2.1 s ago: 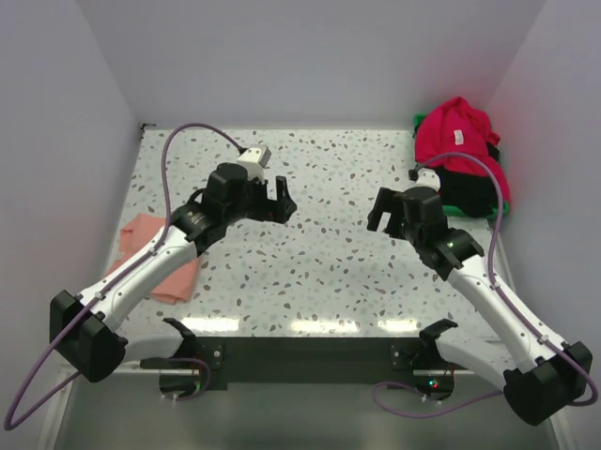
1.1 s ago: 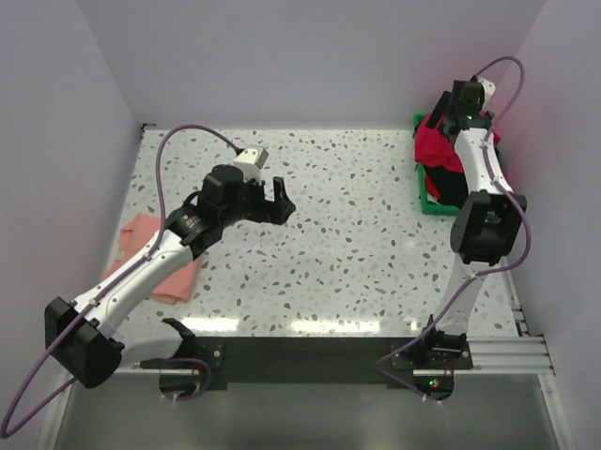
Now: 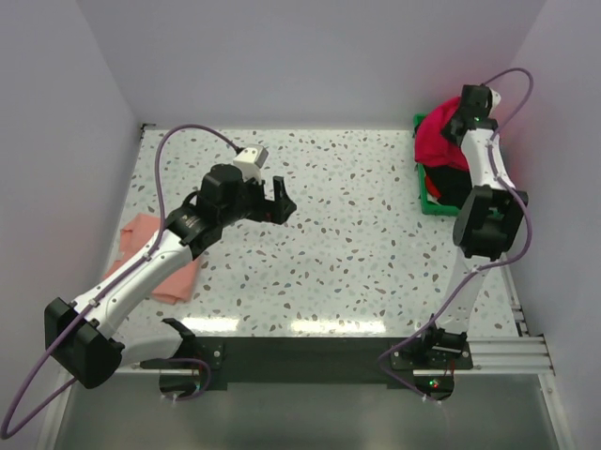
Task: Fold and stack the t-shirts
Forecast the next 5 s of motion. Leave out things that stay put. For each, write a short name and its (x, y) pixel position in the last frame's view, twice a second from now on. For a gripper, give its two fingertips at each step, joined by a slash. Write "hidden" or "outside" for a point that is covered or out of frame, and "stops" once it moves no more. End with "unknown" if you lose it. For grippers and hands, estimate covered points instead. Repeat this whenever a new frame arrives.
red t-shirt: (456, 142) (434, 140) (396, 166) (377, 197) (329, 212) stops
robot's left gripper: (265, 199)/(294, 206) (256, 193)/(286, 197) (252, 198)/(282, 198) (258, 213)/(285, 211) (224, 210)/(253, 200) (251, 245)/(273, 239) (267, 222)/(286, 216) (277, 203)/(277, 203) (260, 218)/(275, 214) (269, 219)/(284, 216) (281, 206)/(281, 206)
robot's right gripper: (449, 136)/(449, 136) (423, 65)/(423, 65) (407, 89)/(407, 89) (299, 166)/(299, 166) (248, 180)/(262, 178) (325, 202)/(342, 202) (349, 218)/(366, 218) (355, 223)/(373, 224) (358, 224)/(377, 226) (361, 225)/(379, 228) (361, 228)/(379, 231)

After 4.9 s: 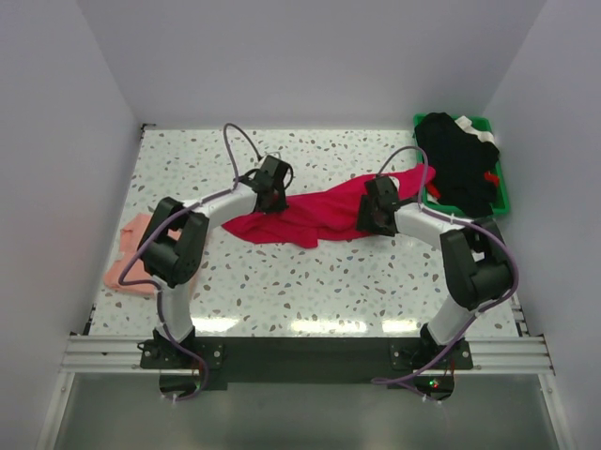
red t-shirt: (327, 212) (324, 210) (312, 204) (301, 204) (302, 209) stops
folded salmon-pink t-shirt: (156, 258) (156, 258) (156, 258) (156, 258) (156, 258) (156, 258) (156, 258) (152, 258) (142, 259) stops
robot's left gripper: (280, 208)/(280, 208) (274, 199)/(274, 199) (257, 181)/(257, 181) (246, 161)/(246, 161) (239, 143)/(247, 138) (229, 182)/(236, 175) (210, 243)/(217, 236) (188, 261)/(196, 251) (181, 258)/(190, 247) (201, 244)/(212, 232) (242, 235)/(254, 227)
robot's right gripper: (361, 228)/(379, 231) (363, 230)/(378, 233) (368, 227)/(368, 227) (372, 239)/(372, 239) (379, 249)/(379, 249) (370, 232)/(380, 234) (363, 228)/(373, 230) (362, 226)/(372, 228) stops

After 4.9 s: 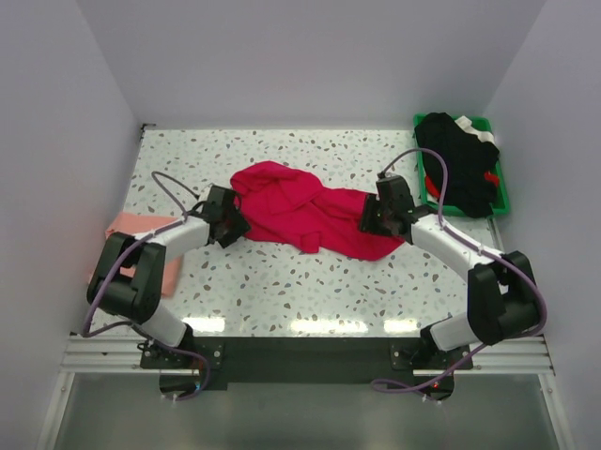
red t-shirt: (304, 212) (306, 212) (301, 220) (297, 222) (297, 221) (301, 216) (304, 212) (304, 212) (304, 212) (305, 214) (306, 225)
robot's left gripper: (235, 238)/(248, 229) (249, 234)/(249, 234) (202, 236)/(202, 236) (197, 239)/(197, 239) (201, 240)/(201, 240) (205, 239)/(205, 239) (209, 238)/(209, 238) (212, 238)/(212, 238) (211, 236)/(211, 236) (205, 233)/(205, 233) (198, 243)/(200, 241)
robot's right gripper: (359, 227)/(369, 229) (358, 220)/(368, 222) (352, 208)/(365, 210) (353, 221)/(374, 222) (360, 197)/(360, 197) (357, 143)/(376, 144) (381, 198)/(405, 203) (392, 235)/(409, 241) (401, 238)/(401, 239) (415, 235)/(415, 236) (421, 250)/(422, 251)

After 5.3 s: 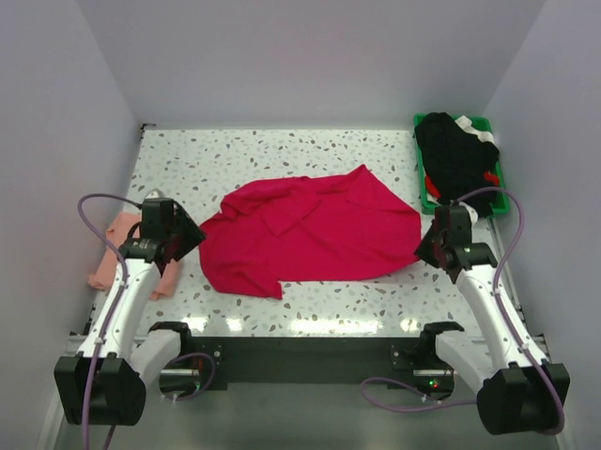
robot's left gripper: (191, 246)/(205, 236) (227, 291)/(239, 283) (230, 293)/(231, 292) (218, 279)/(219, 278) (210, 249)/(229, 236) (237, 198)/(252, 193) (244, 191)/(248, 189) (243, 176)/(243, 176) (252, 185)/(267, 185) (253, 196)/(267, 197) (253, 178)/(253, 178)
robot's right gripper: (418, 251)/(422, 253) (397, 247)/(408, 252) (386, 244)/(398, 247) (387, 240)/(399, 244) (382, 239)/(393, 243) (372, 218)/(383, 221) (364, 211)/(375, 214) (358, 207)/(368, 210) (357, 210)/(367, 213) stops

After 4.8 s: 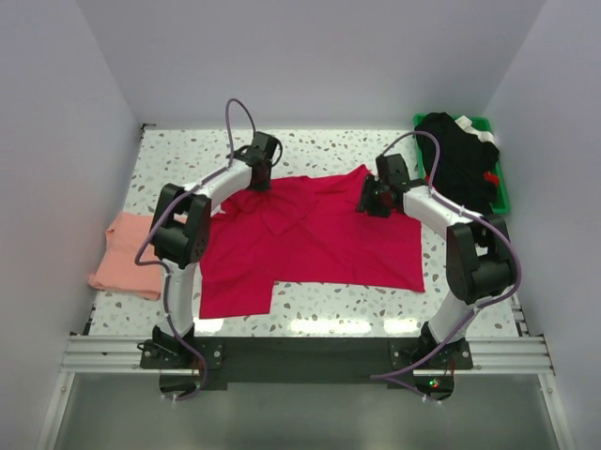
red t-shirt: (304, 239) (302, 233) (301, 230) (300, 230) (300, 230) (300, 230) (300, 230) (300, 229) (300, 221) (287, 214) (286, 198)
robot's left gripper: (257, 188)/(257, 188) (240, 161)/(240, 161) (213, 157)/(232, 150) (198, 255)/(212, 243) (197, 273)/(211, 258) (199, 270)/(213, 256) (205, 266)/(211, 260) (208, 255)/(208, 255) (192, 228)/(192, 228) (133, 147)/(133, 147) (148, 96)/(148, 96)
robot's right gripper: (357, 210)/(368, 213) (360, 220)/(371, 222) (367, 216)/(379, 219) (384, 235)/(397, 239) (408, 254)/(419, 260) (407, 268)/(419, 277) (407, 269)/(419, 279) (409, 270)/(409, 270) (420, 237)/(420, 237) (452, 171)/(452, 171) (439, 136)/(439, 136)

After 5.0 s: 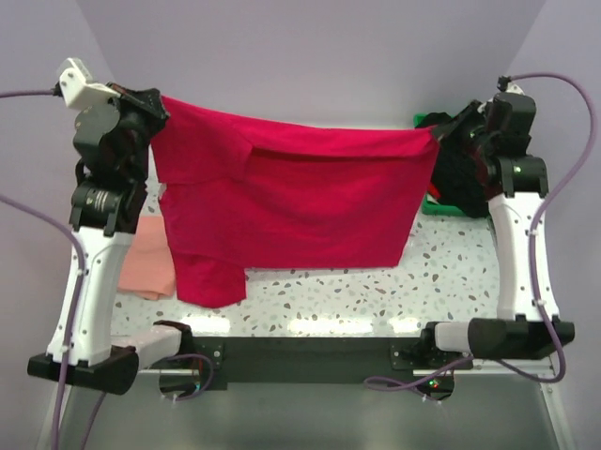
red t-shirt: (286, 197) (282, 99) (282, 124) (291, 191) (297, 207) stops
robot's left gripper: (154, 89)/(154, 89) (165, 8)/(165, 8) (182, 90)/(182, 90) (202, 219)/(202, 219) (195, 244)/(196, 242) (184, 258)/(196, 243) (187, 284)/(197, 270) (198, 274)/(198, 274) (201, 268)/(201, 268) (197, 276)/(204, 265) (201, 283)/(208, 273)
robot's right gripper: (435, 130)/(435, 130) (428, 53)/(428, 53) (406, 135)/(406, 135) (391, 232)/(391, 232) (403, 248)/(405, 249) (410, 254)/(421, 263) (408, 262)/(419, 271) (407, 262)/(416, 269) (408, 262)/(412, 266) (405, 264)/(415, 272) (404, 267)/(411, 273)

